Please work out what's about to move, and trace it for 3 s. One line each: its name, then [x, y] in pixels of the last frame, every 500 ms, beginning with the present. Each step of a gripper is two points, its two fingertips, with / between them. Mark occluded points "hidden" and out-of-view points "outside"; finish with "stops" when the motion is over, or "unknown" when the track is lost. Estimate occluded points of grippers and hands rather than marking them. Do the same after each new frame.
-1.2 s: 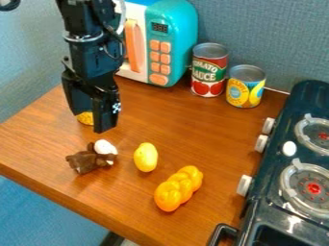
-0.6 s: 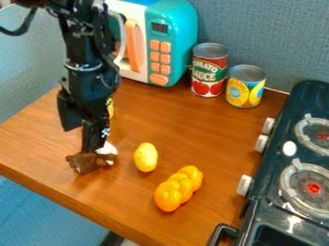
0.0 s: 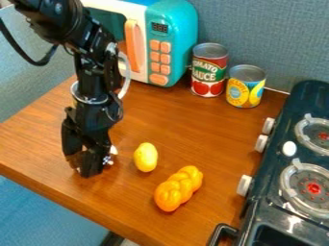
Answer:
brown and white plush toy: [93, 157] [95, 150] [101, 105] [176, 80] [214, 97] [221, 119] [217, 132]
robot gripper: [72, 157]/[90, 176] [76, 160]/[90, 174] [81, 120]/[90, 126] [157, 94]/[165, 99] [196, 109]/[204, 114] [204, 129]/[211, 134] [199, 140]/[211, 149]

